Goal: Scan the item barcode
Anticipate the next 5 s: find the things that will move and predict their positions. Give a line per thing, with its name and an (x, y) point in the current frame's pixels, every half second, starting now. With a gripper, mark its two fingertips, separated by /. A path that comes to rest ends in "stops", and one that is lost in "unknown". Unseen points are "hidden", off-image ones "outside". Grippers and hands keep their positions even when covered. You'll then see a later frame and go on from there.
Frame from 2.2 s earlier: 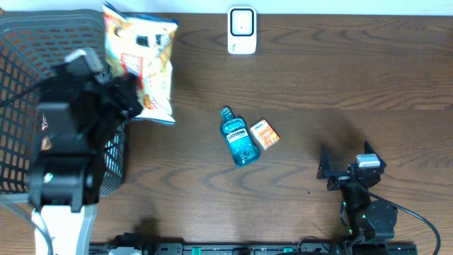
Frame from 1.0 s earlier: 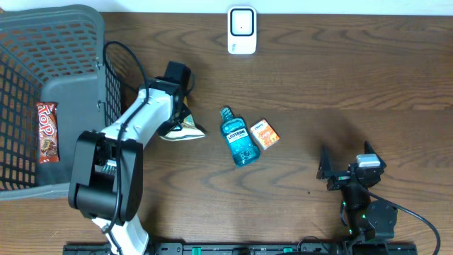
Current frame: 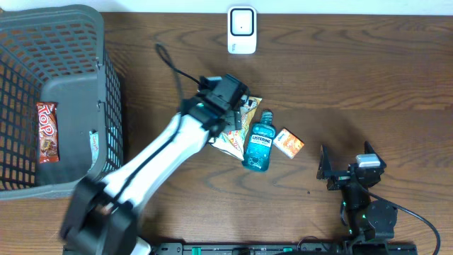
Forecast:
teal wipes packet: (94, 149) (94, 149) (94, 149) (94, 149) (91, 147) (78, 126) (101, 115) (198, 110) (225, 119) (230, 121) (235, 123)
robot's left gripper: (199, 117)/(231, 115) (59, 94)/(97, 63) (58, 150)/(71, 114) (85, 162)/(103, 134) (106, 147)/(107, 145) (72, 112)/(73, 110) (94, 90)/(96, 88) (201, 85)/(203, 85) (228, 99)/(230, 98) (217, 106)/(248, 98) (183, 74)/(224, 66)

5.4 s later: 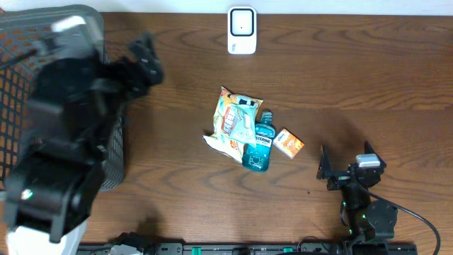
red candy bar: hidden (47, 132) (47, 132) (47, 132) hidden hidden (53, 131) (51, 116) (37, 74) (178, 74) (254, 104)
robot's left gripper: (95, 50)/(141, 32) outside/(35, 42) (9, 123)/(27, 89) (25, 126)/(46, 105) (37, 134)/(61, 119) (41, 133)/(65, 117) (46, 138)/(64, 123) (63, 125)/(64, 124) (34, 70)/(35, 69) (194, 72)/(196, 72) (263, 100)/(264, 100)

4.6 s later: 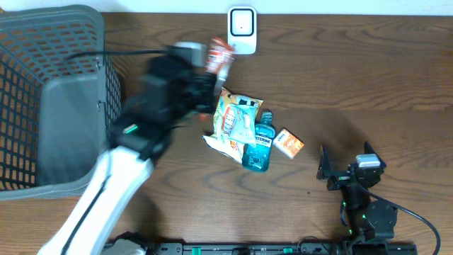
red candy bar: (214, 76) (264, 111) (292, 115) stops
robot's left gripper: (218, 77)/(220, 77) (268, 108)/(269, 108) (257, 103)/(287, 107) (192, 19)/(244, 31) (153, 26)/(204, 38) (137, 27)/(189, 39) (54, 46)/(120, 42) outside/(37, 101) outside outside/(24, 225) outside
robot's right gripper: (323, 146)/(362, 142) (323, 146)/(362, 142) (323, 146)/(362, 142) (323, 146)/(362, 142) (323, 146)/(362, 142) (323, 146)/(362, 142) (323, 146)/(362, 142) (323, 146)/(362, 142) (323, 146)/(362, 142) (307, 151)/(332, 146) (287, 174)/(301, 160)

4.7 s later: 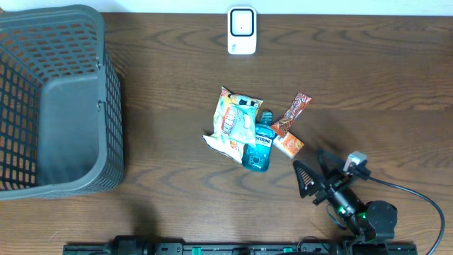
orange tissue pack: (288, 144) (288, 144) (288, 144) (288, 144) hidden hidden hidden hidden hidden (286, 143) (277, 141)
robot's left gripper: outside outside outside outside outside outside/(23, 202) (7, 205)/(41, 187) (10, 204)/(44, 186) (14, 203)/(48, 184) (15, 203)/(49, 184) (19, 203)/(52, 183)
robot's right gripper: (295, 162)/(315, 152) (286, 176)/(297, 164) (287, 174)/(299, 163) (290, 161)/(304, 167) (281, 134)/(317, 133) (284, 152)/(315, 141) (259, 147)/(290, 150) (277, 142)/(306, 135) (272, 149)/(294, 154) (289, 149)/(303, 164) (290, 145)/(292, 148)

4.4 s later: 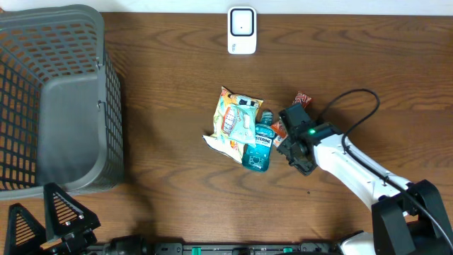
orange tissue pack: (288, 144) (279, 142) (269, 140) (259, 147) (249, 184) (249, 182) (250, 167) (248, 162) (247, 160) (247, 162) (248, 168)
grey plastic basket: (56, 101) (56, 101) (56, 101) (56, 101) (55, 98) (52, 80) (48, 71) stops
robot's left gripper: (15, 203)/(49, 184) (18, 203)/(51, 183) (23, 203)/(56, 182) (28, 201)/(61, 178) (46, 172)/(75, 151) (81, 145)/(108, 132) (99, 139)/(129, 133) (130, 132)/(165, 143) (142, 132)/(172, 139) (133, 117)/(169, 135) (137, 131)/(176, 158)
robot's right gripper: (288, 151)/(302, 165) (287, 142)/(295, 151) (288, 143)/(289, 144) (262, 148)/(263, 148) (255, 178)/(255, 177) (256, 172)/(256, 172) (258, 163)/(258, 163) (254, 158)/(254, 157) (253, 156)/(253, 155) (254, 159)/(254, 159) (255, 164)/(255, 164)

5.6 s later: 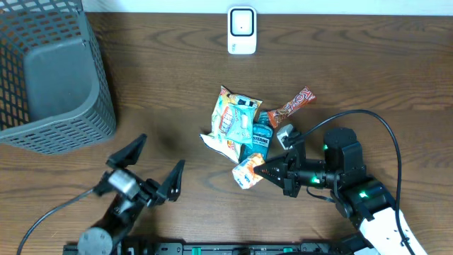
orange tissue pack: (249, 171) (252, 163) (262, 160) (267, 152) (253, 111) (239, 53) (234, 25) (251, 27) (273, 36) hidden hidden
robot's left gripper: (145, 135)/(181, 159) (151, 146)/(182, 157) (145, 149)/(176, 155) stops
robot's right gripper: (256, 168)/(256, 168) (259, 164)/(259, 164) (270, 164)/(270, 164) (276, 161)/(276, 161) (254, 113)/(254, 113) (243, 57)/(243, 57) (237, 24)/(237, 24) (245, 27)/(245, 27) (284, 40)/(284, 40) (403, 55)/(403, 55) outside

